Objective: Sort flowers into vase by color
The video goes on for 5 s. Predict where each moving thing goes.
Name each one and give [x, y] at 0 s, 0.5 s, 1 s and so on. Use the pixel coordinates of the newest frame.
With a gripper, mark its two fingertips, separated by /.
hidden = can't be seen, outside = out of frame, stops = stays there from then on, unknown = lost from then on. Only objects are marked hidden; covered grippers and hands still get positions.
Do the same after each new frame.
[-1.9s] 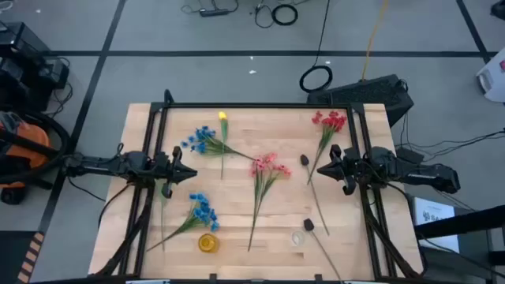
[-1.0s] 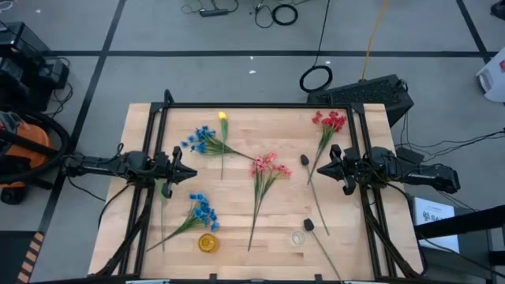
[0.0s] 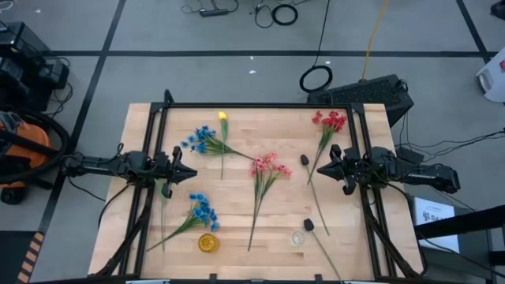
pink flower bunch: [264, 185] [264, 185] [264, 185] [264, 185] [264, 185] [264, 185] [264, 186] [264, 187] [263, 187] [260, 186] [256, 174]
robot's right gripper: [317, 171]/[317, 171] [316, 149]/[316, 149] [301, 139]/[301, 139] [277, 154]/[277, 154] [269, 178]/[271, 178] [258, 191]/[267, 190] [257, 193]/[266, 192] [255, 198]/[264, 198] [257, 197]/[265, 194] [259, 194]/[261, 193] [254, 182]/[255, 182]

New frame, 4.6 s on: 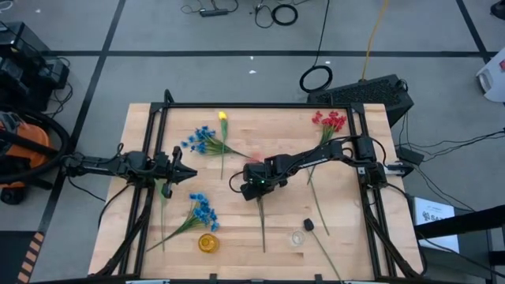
pink flower bunch: [260, 186] [255, 171] [250, 157] [268, 154] [298, 155] [301, 168] [293, 185] [297, 195] [296, 201] [290, 200] [297, 204]
robot's right gripper: [258, 193]/[258, 193] [253, 178]/[253, 178] [258, 168]/[258, 168] [279, 169]/[279, 169] [307, 171]/[307, 171] [304, 191]/[304, 191] [294, 203]/[294, 203] [295, 212]/[295, 212] [295, 218]/[295, 217] [297, 217]/[298, 216] [300, 222]/[304, 215]

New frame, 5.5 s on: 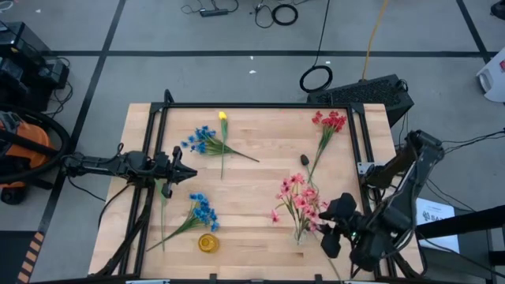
black tulip: [320, 244] [320, 244] [320, 244] [320, 244] [320, 244] [323, 233] [336, 177] [356, 115] [338, 94] [259, 141] [229, 178]
robot's right gripper: [312, 224]/[317, 215] [328, 223]/[332, 215] [339, 231]/[344, 225] [330, 259]/[336, 255] [325, 257]/[329, 254] [331, 248]/[332, 248] [341, 188]/[341, 188] [351, 122]/[351, 122] [335, 94]/[335, 94] [246, 149]/[246, 149] [234, 172]/[234, 172]

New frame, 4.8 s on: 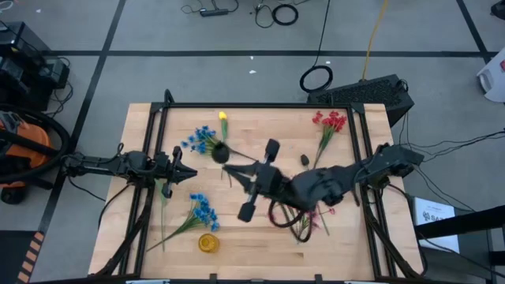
black tulip: [223, 161] [237, 202] [247, 248] [235, 265] [221, 260] [208, 252] [202, 244] [199, 240] [198, 237] [211, 242] [214, 245]
robot's right gripper: [227, 166]/[227, 166] [245, 203]/[245, 203] [246, 256]/[246, 256] [234, 274]/[234, 274] [221, 265]/[221, 265] [203, 253]/[203, 253] [199, 238]/[199, 238] [198, 236]/[198, 236] [198, 236]/[198, 236] [197, 239]/[200, 232] [197, 243]/[202, 234]

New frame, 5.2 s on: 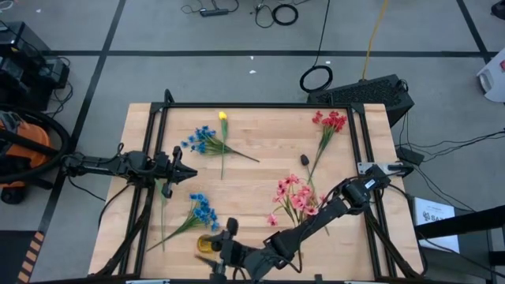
robot's left gripper: [197, 173]/[197, 175] [197, 173]/[197, 175] [197, 173]/[197, 175] [197, 173]/[197, 175] [197, 173]/[197, 175] [197, 173]/[197, 175] [197, 173]/[197, 175] [197, 173]/[197, 175] [197, 173]/[197, 174] [193, 146]/[193, 147] [195, 145]/[195, 146]
robot's right gripper: [194, 255]/[198, 240] [196, 243]/[203, 228] [196, 245]/[203, 230] [202, 248]/[207, 234] [208, 261]/[213, 246] [219, 281]/[222, 263] [239, 271]/[241, 250] [278, 215]/[285, 200] [326, 140]/[332, 126] [337, 126]/[344, 114] [323, 145]/[330, 140]

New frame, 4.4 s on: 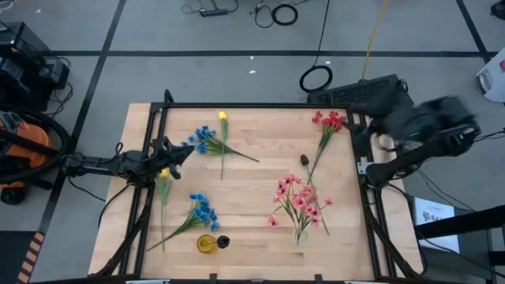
yellow tulip: [223, 138] [223, 138] [223, 138] [223, 138] [223, 138] [223, 138] [223, 138] [225, 134] [231, 118] [237, 103] [236, 121]
robot's left gripper: [194, 147]/[194, 148] [194, 145]/[195, 146] [194, 134]/[195, 135] [199, 121]/[200, 122] [212, 119]/[213, 119] [226, 122]/[231, 122] [223, 127]/[229, 126] [221, 135]/[227, 135] [233, 124]/[233, 124] [238, 106]/[238, 106] [243, 131]/[243, 131]
robot's right gripper: [339, 123]/[346, 111] [327, 141]/[333, 134] [318, 151]/[325, 150] stops

